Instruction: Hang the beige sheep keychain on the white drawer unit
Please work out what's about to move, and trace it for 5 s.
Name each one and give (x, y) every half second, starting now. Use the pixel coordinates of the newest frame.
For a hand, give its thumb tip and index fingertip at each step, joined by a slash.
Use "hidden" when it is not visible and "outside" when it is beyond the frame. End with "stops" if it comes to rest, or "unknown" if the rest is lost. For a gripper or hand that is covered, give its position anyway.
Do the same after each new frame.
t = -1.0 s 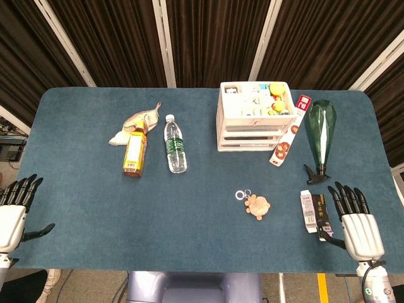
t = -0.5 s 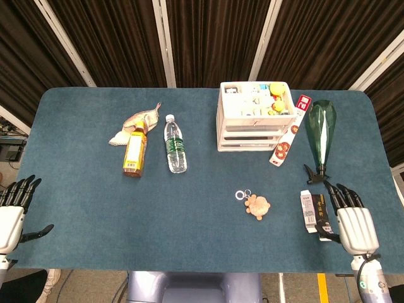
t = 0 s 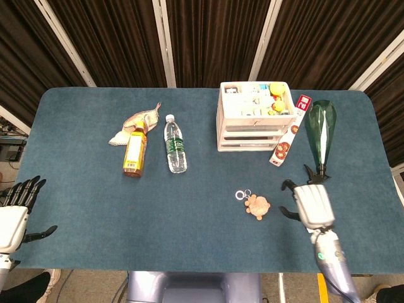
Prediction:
beige sheep keychain: (256, 205) (256, 205) hidden hidden hidden hidden hidden hidden (244, 186) (244, 178) (246, 166)
right robot hand: (280, 207)/(283, 189) (244, 204)/(246, 196) (239, 201)/(239, 195) (238, 200)/(238, 195) (239, 198)/(240, 194) (239, 198)/(240, 194) (239, 198)/(240, 194) (239, 194)/(239, 191) (242, 182)/(243, 178) (247, 168)/(249, 165) (250, 155)/(252, 153)

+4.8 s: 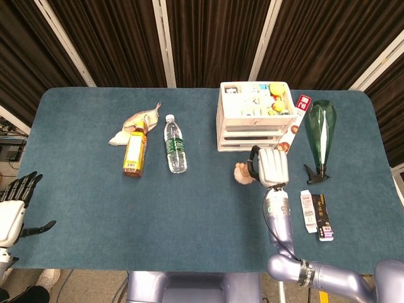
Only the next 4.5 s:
beige sheep keychain: (245, 172) (248, 157) (256, 145) (264, 140) (263, 140) (256, 138) (252, 138) (249, 139) stops
right robot hand: (249, 161)/(251, 158) (252, 147)/(254, 144) (261, 131)/(263, 128) (269, 127)/(271, 124) (267, 127)/(270, 124) (263, 126)/(265, 123) (256, 126)/(258, 124) (249, 129)/(252, 126) (243, 140)/(247, 126) (246, 148)/(257, 114)

